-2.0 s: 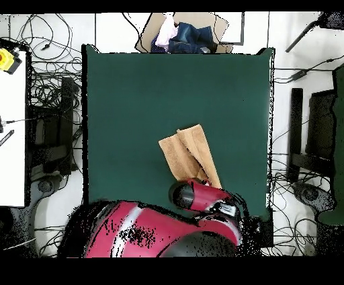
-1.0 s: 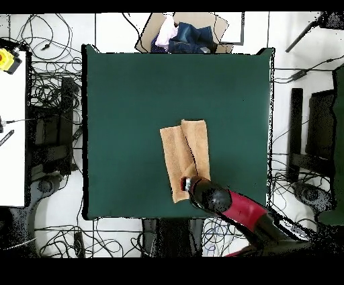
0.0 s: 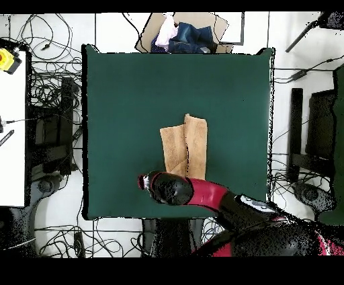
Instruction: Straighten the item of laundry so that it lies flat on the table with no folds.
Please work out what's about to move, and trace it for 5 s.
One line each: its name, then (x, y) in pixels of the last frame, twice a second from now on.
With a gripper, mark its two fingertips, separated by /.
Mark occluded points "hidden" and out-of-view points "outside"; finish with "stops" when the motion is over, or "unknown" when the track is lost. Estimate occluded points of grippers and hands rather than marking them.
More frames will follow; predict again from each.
gripper: (140, 177)/(149, 175) (147, 181)/(155, 178) (166, 169)/(175, 168) (182, 165)/(191, 165) (203, 166)/(213, 166) (241, 170)/(253, 171) (243, 156)/(254, 157) (232, 144)/(243, 143) (228, 139)/(238, 138) (227, 135)/(236, 133) (229, 117)/(238, 115)

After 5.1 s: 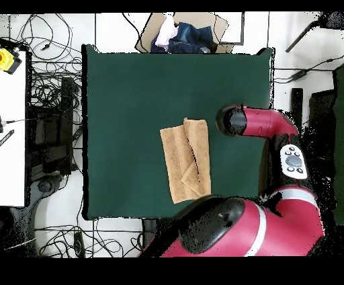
gripper: (230, 112)/(239, 109) (233, 102)/(242, 100) (233, 103)/(242, 102) (232, 103)/(242, 102) (230, 104)/(239, 104) (229, 103)/(238, 103) (225, 104)/(235, 103) (203, 110)/(213, 109) (191, 117)/(200, 115) (186, 117)/(195, 115) (186, 120)/(195, 118)

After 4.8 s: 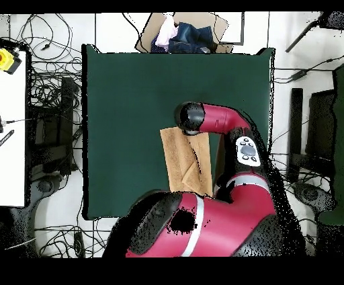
tan towel: (188, 161) (188, 161) (188, 161) (188, 161) (188, 161) (188, 161) (188, 161) (188, 161) (188, 161) (189, 164) (191, 169)
gripper: (186, 120)/(195, 118) (187, 120)/(195, 118) (187, 119)/(196, 117) (188, 119)/(196, 117) (191, 119)/(200, 119) (190, 120)/(199, 119) (191, 121)/(200, 120) (190, 121)/(200, 121) (186, 125)/(195, 125) (185, 128)/(194, 127) (188, 136)/(197, 134)

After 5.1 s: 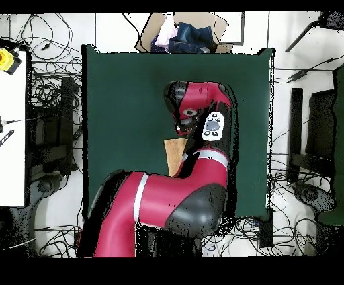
tan towel: (191, 171) (192, 172) (192, 172) (192, 172) (192, 172) (192, 172) (192, 172) (192, 172) (193, 174) (195, 175) (198, 176)
gripper: (189, 139)/(197, 137) (190, 139)/(196, 138) (194, 138)/(194, 138) (200, 135)/(200, 135) (212, 130)/(212, 130) (218, 130)/(218, 130) (211, 127)/(211, 127) (200, 145)/(200, 145) (205, 171)/(205, 171) (214, 169)/(214, 169) (227, 165)/(227, 165)

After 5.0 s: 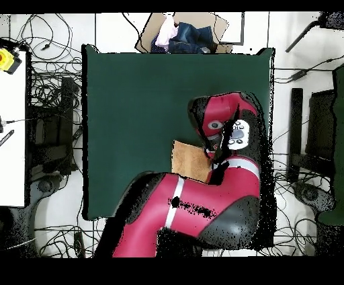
tan towel: (198, 176) (208, 171) (211, 170) stops
gripper: (227, 165)/(227, 165) (267, 151)/(267, 151) (284, 136)/(284, 136) (271, 143)/(271, 143) (254, 148)/(254, 148) (252, 140)/(252, 140) (230, 131)/(230, 131) (225, 130)/(226, 130) (220, 130)/(229, 129) (218, 132)/(227, 131) (211, 135)/(220, 134)

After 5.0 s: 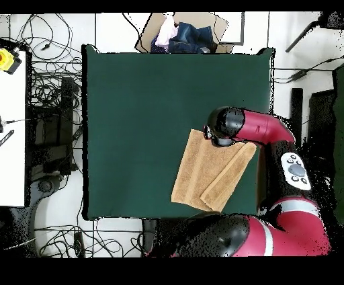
gripper: (211, 135)/(220, 134) (197, 132)/(207, 130) (188, 125)/(197, 122) (188, 127)/(196, 125) (190, 133)/(199, 130) (191, 133)/(200, 130) (193, 131)/(194, 131) stops

